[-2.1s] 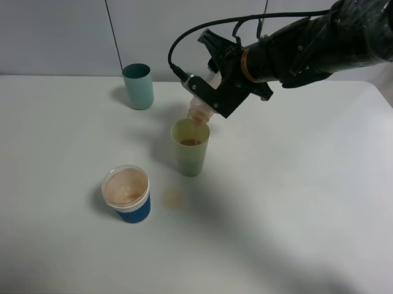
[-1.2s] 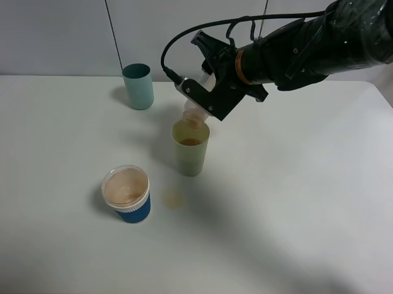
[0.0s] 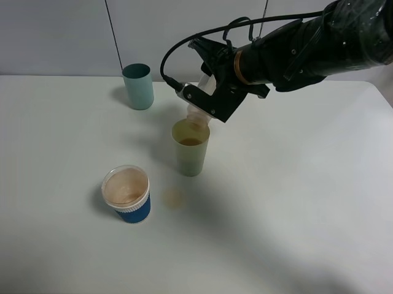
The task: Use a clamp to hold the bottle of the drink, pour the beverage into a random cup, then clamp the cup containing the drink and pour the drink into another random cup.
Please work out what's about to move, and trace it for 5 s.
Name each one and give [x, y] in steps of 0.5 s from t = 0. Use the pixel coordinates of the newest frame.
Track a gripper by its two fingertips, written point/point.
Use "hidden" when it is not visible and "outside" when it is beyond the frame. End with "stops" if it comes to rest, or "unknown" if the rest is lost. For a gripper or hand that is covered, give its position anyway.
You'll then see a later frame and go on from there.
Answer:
clear bottle with pink label: [208, 84] [200, 78] [198, 75] [197, 76] [196, 77] [198, 76] [204, 74] [208, 68] [209, 56] [226, 41] [254, 17]
right gripper: [203, 66]/[225, 80] [195, 60]/[218, 73] [193, 56]/[215, 68] [191, 57]/[215, 67] [189, 59]/[214, 67] [192, 58]/[216, 71] [202, 53]/[222, 78] [212, 49]/[222, 81] [223, 47]/[213, 78] [247, 42]/[220, 63] [274, 31]/[241, 38]

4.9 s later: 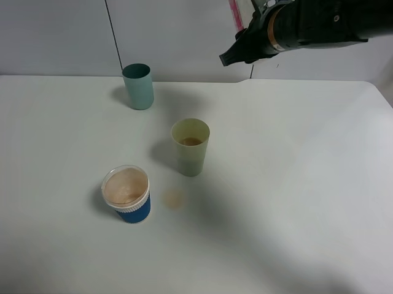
clear bottle with pink label: [252, 15] [265, 24] [281, 50] [305, 62] [327, 62] [330, 68] [323, 85] [315, 99] [307, 103] [304, 105] [303, 105]
right gripper: [272, 29]/[238, 37] [286, 39]/[255, 43] [301, 66]/[272, 70] [320, 81]/[289, 86] [337, 82]/[306, 85] [338, 86]/[308, 87] [328, 100]/[300, 99] [320, 113]/[294, 112] [314, 115]/[288, 114] [311, 117]/[286, 115] [311, 116]/[286, 115]

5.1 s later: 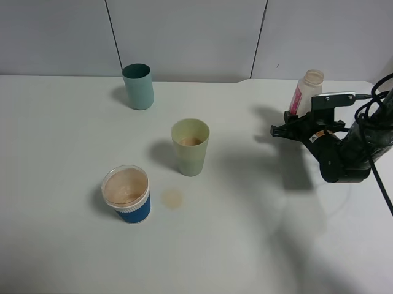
right gripper: [311, 116]/[286, 115] [316, 118]/[286, 117] [321, 113]/[286, 113] [329, 96]/[293, 95] [337, 75]/[301, 74] [350, 46]/[314, 46] outside outside outside outside outside

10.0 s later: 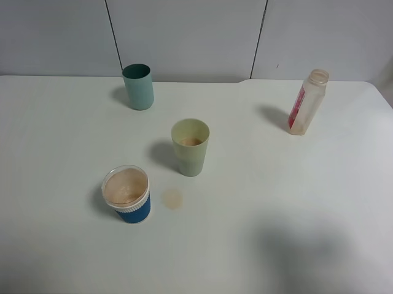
left gripper: outside [12, 94]/[15, 105] [5, 88]/[8, 98] [2, 91]/[6, 106] [46, 63]/[47, 76] [136, 83]/[135, 94] [169, 83]/[183, 88] [193, 79]/[225, 77] [200, 89]/[242, 88] [192, 107]/[236, 104] [186, 124]/[231, 118]

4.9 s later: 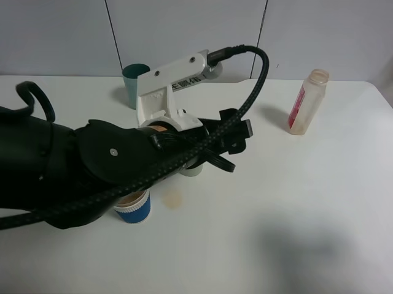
left gripper: [187, 119]/[231, 114] [183, 138]/[231, 133] [174, 147]/[220, 144] [173, 150]/[219, 148] [172, 142]/[219, 138] [163, 140]/[206, 135] [162, 134]/[206, 128] [166, 136]/[210, 131] [169, 143]/[214, 140] [171, 146]/[215, 145] [171, 147]/[215, 145]

